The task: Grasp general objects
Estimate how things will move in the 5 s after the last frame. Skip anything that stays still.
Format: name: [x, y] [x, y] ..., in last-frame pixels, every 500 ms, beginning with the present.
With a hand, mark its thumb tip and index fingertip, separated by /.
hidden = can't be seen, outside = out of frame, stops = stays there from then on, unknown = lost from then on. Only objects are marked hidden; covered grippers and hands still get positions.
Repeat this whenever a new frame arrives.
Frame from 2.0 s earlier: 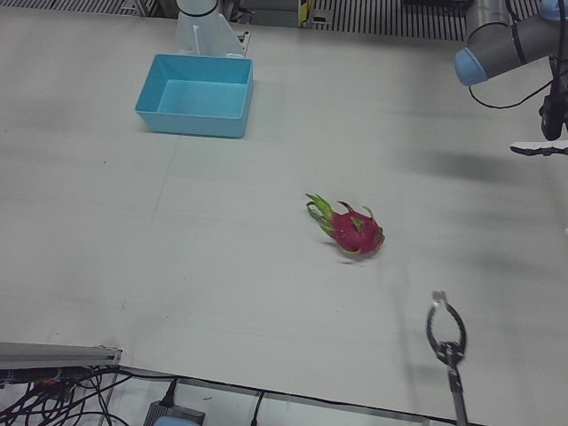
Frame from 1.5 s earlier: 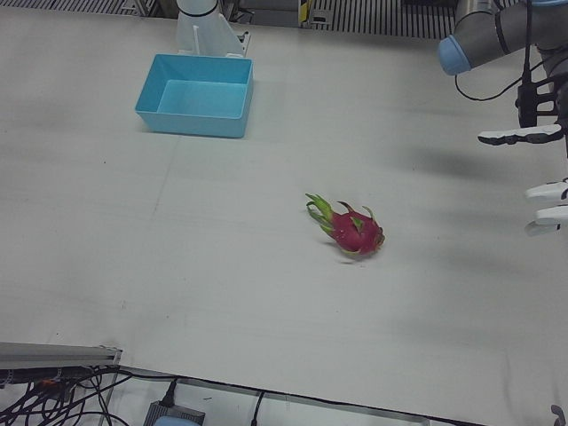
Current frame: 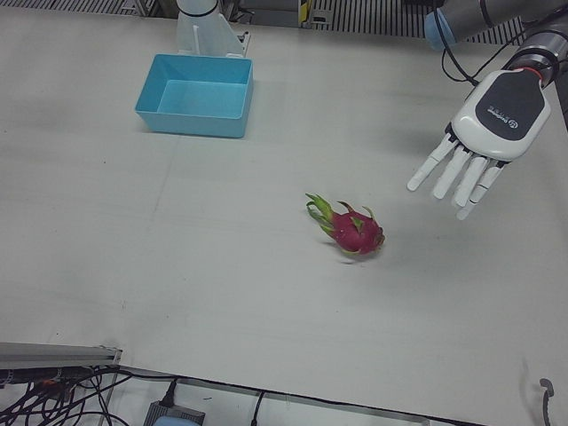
pink dragon fruit: [351, 229] [351, 229] [351, 229] [351, 229] [353, 230] [355, 233] [358, 236] [360, 239] [363, 242] [365, 244] [371, 246]
white five-fingered robot hand: [450, 147]/[410, 187] [418, 153]/[370, 184] [387, 160]/[333, 182] [373, 178]/[324, 192] [361, 192]/[316, 206] [352, 201]/[309, 223] [344, 210]/[303, 240] [342, 215]/[303, 251] [343, 219]/[307, 258] [345, 223]/[312, 266] [350, 224]/[332, 260]

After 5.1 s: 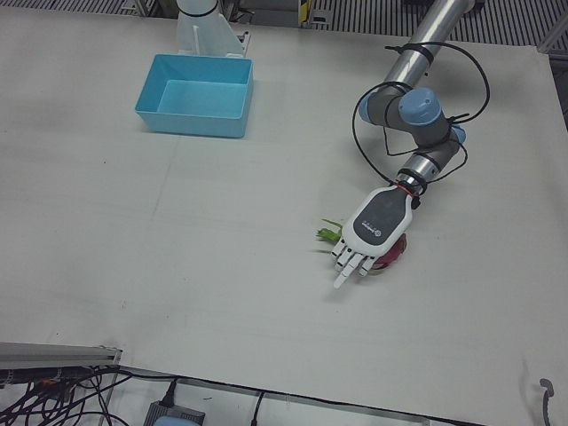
pink dragon fruit: [372, 247] [381, 245] [398, 239] [398, 238] [398, 236] [395, 238] stops
white five-fingered robot hand: [351, 225]/[335, 259] [360, 223]/[346, 257] [375, 218]/[361, 252] [382, 211]/[370, 243] [389, 203]/[379, 234] [394, 207]/[375, 248] [398, 215]/[367, 269] [397, 215]/[364, 269] [396, 214]/[363, 265] [392, 215]/[360, 265] [387, 216]/[357, 266]

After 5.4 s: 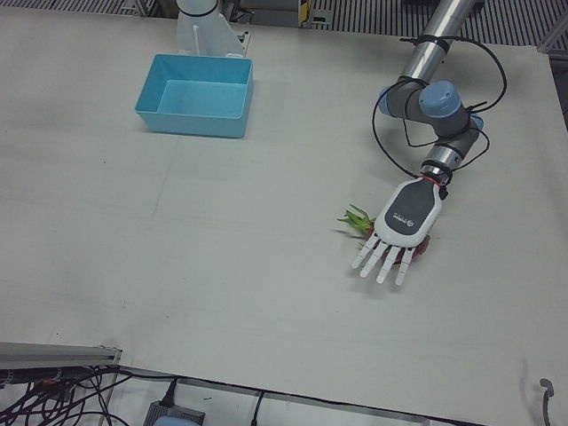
pink dragon fruit: [392, 239] [392, 238] [392, 238] [397, 223] [402, 197] [379, 167] [317, 150] [260, 116] [214, 83] [182, 60] [166, 51]
white five-fingered robot hand: [382, 217]/[354, 266] [383, 217]/[362, 261] [383, 217]/[370, 256] [388, 201]/[380, 241] [391, 173]/[387, 217] [369, 136]/[361, 188] [323, 112]/[296, 163] [280, 81]/[239, 126] [243, 52]/[197, 91] [214, 32]/[166, 69] [195, 20]/[142, 56]

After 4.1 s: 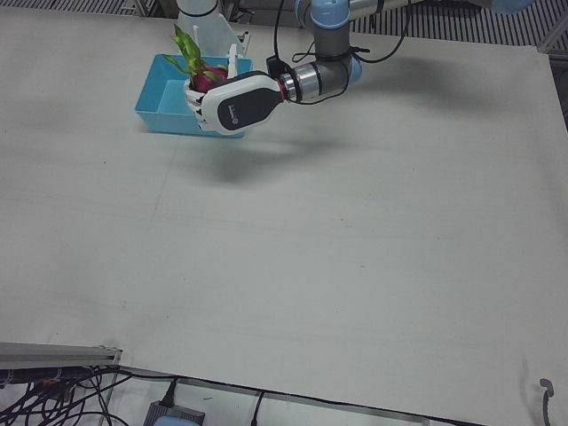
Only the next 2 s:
pink dragon fruit: [203, 75] [175, 55] [169, 56] [178, 72] [186, 85]
white five-fingered robot hand: [233, 45]/[187, 83] [206, 27]/[158, 64] [195, 20]/[139, 55] [193, 21]/[128, 54] [193, 22]/[119, 53]

